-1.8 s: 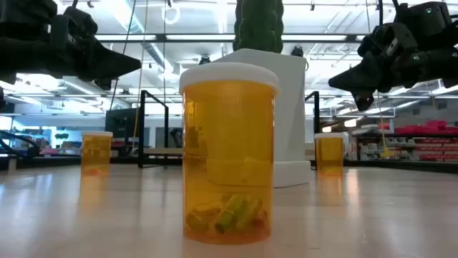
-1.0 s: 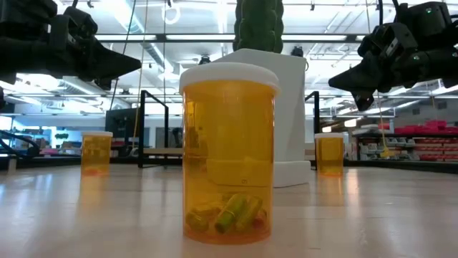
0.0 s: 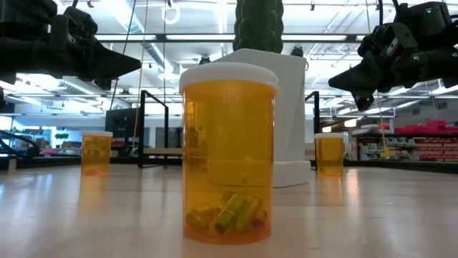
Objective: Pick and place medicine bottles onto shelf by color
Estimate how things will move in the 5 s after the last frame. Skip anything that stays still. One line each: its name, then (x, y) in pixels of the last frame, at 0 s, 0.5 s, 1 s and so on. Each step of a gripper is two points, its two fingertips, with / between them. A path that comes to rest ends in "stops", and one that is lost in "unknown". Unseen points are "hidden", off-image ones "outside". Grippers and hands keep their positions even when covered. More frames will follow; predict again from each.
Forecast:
robot's left gripper: (142, 67)/(141, 65) (142, 65)/(141, 64) (151, 49)/(150, 47) outside outside outside outside (145, 29)/(152, 7) (114, 68)/(113, 54) (92, 105)/(86, 98) (104, 118)/(100, 112)
robot's right gripper: (329, 83)/(329, 84) (329, 83)/(329, 84) (329, 83)/(329, 84) (329, 83)/(329, 84) (329, 83)/(329, 84) (327, 76)/(326, 77) (325, 77)/(325, 79) (314, 26)/(314, 28) (310, 13)/(311, 24) (314, 21)/(319, 44) (313, 22)/(319, 45)

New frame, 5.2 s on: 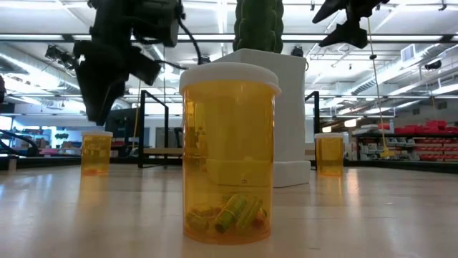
amber pill bottle with white cap: (96, 153) (96, 153) (96, 153) (96, 153) (124, 142) (171, 161) (176, 161) (176, 161) (173, 161) (174, 161) (170, 160)
robot's left gripper: (98, 128)/(92, 124) (91, 142)/(84, 143) (98, 143)/(92, 144) (97, 143)/(93, 144) (128, 117)/(124, 113) (167, 84)/(166, 79) (189, 119)/(188, 114) (209, 125)/(203, 121) (211, 139)/(204, 138) (212, 143)/(205, 143) (210, 143)/(205, 143)
robot's right gripper: (315, 25)/(321, 47) (316, 30)/(323, 51) (315, 33)/(323, 52) (315, 36)/(323, 54) (315, 36)/(323, 54) (315, 37)/(323, 53) (318, 37)/(325, 55) (321, 40)/(329, 58) stops

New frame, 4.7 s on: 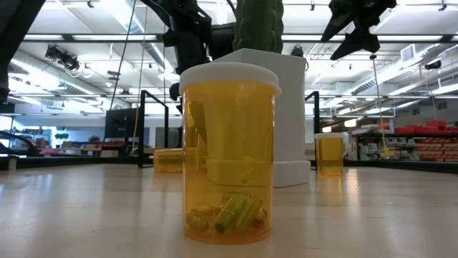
amber pill bottle with white cap: (175, 161) (166, 160) (158, 160) stops
amber pill bottle with white cap: (203, 151) (200, 144) (197, 138) (192, 132) (187, 127) (185, 126) (184, 128) (182, 132) (181, 136) stops
robot's left gripper: (211, 143)/(205, 143) (210, 143)/(206, 143) (196, 142)/(191, 141) (196, 122)/(192, 120) (189, 118)/(186, 117) (182, 121)/(182, 120) (183, 123)/(184, 123) (183, 131)/(183, 133) (182, 131)/(181, 133) (181, 131)/(181, 134) (181, 123)/(180, 126)
robot's right gripper: (322, 43)/(332, 60) (322, 43)/(332, 60) (324, 45)/(334, 61) (326, 46)/(334, 62) (326, 46)/(335, 62) (325, 45)/(335, 62) (324, 45)/(336, 62) (328, 43)/(339, 62) (331, 45)/(342, 63) stops

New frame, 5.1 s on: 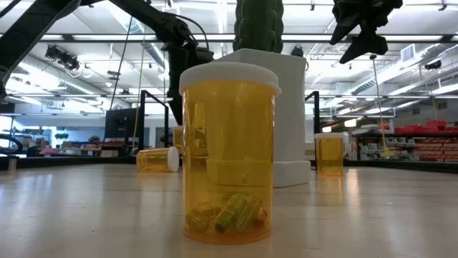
amber pill bottle with white cap: (158, 160) (159, 160) (159, 160) (159, 160) (159, 160) (159, 160) (159, 160) (153, 156) (159, 136) (182, 93) hidden
robot's left gripper: (182, 120)/(181, 122) (186, 104)/(184, 102) (176, 101)/(167, 97) (151, 118)/(139, 116) (149, 120)/(139, 117) (158, 142)/(147, 143) (157, 159)/(146, 160) (155, 159)/(149, 159) (151, 140)/(145, 138) (182, 94)/(182, 89) (206, 78)/(209, 74)
robot's right gripper: (332, 45)/(341, 63) (332, 44)/(341, 63) (333, 44)/(341, 62) (345, 49)/(352, 67) (347, 50)/(354, 67) (347, 50)/(355, 68) (347, 49)/(355, 67) (348, 49)/(355, 67) (348, 46)/(355, 65) (310, 11)/(314, 35) (273, 15)/(281, 30)

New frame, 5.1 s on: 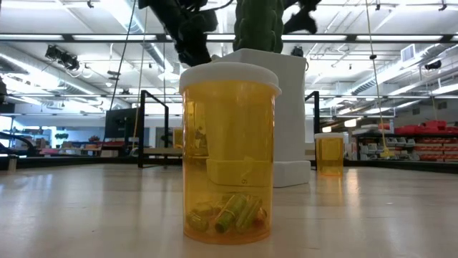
robot's left gripper: (211, 75)/(213, 72) (217, 73)/(221, 69) (221, 69)/(225, 65) (228, 63)/(231, 58) (229, 62)/(233, 57) (229, 61)/(233, 57) (210, 76)/(214, 74) (194, 61)/(199, 57) (183, 61)/(187, 57) (180, 62)/(184, 58) (181, 59)/(185, 53)
robot's right gripper: (267, 20)/(274, 37) (238, 41)/(248, 57) (223, 45)/(236, 62) (224, 47)/(237, 63) (227, 50)/(239, 65) (230, 52)/(239, 62) (253, 67)/(261, 74) (267, 97)/(274, 100) (272, 117)/(275, 118) (275, 127)/(275, 127) (275, 128)/(276, 128)

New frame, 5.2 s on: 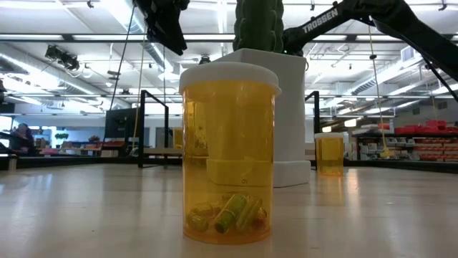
robot's left gripper: (182, 55)/(185, 49) (182, 55)/(185, 49) (182, 54)/(185, 49) (182, 55)/(185, 49) (182, 55)/(185, 49) (162, 52)/(165, 45) (130, 37)/(135, 27) (120, 20)/(127, 7) (101, 24)/(106, 11) (69, 34)/(56, 13) (56, 41)/(27, 19)
robot's right gripper: (273, 128)/(274, 129) (277, 135)/(277, 135) (277, 135)/(278, 136) (280, 133)/(281, 134) (279, 113)/(281, 115) (267, 67)/(274, 72) (278, 28)/(287, 39) (311, 3)/(320, 17) outside/(338, 4) outside/(339, 6) outside/(339, 5)

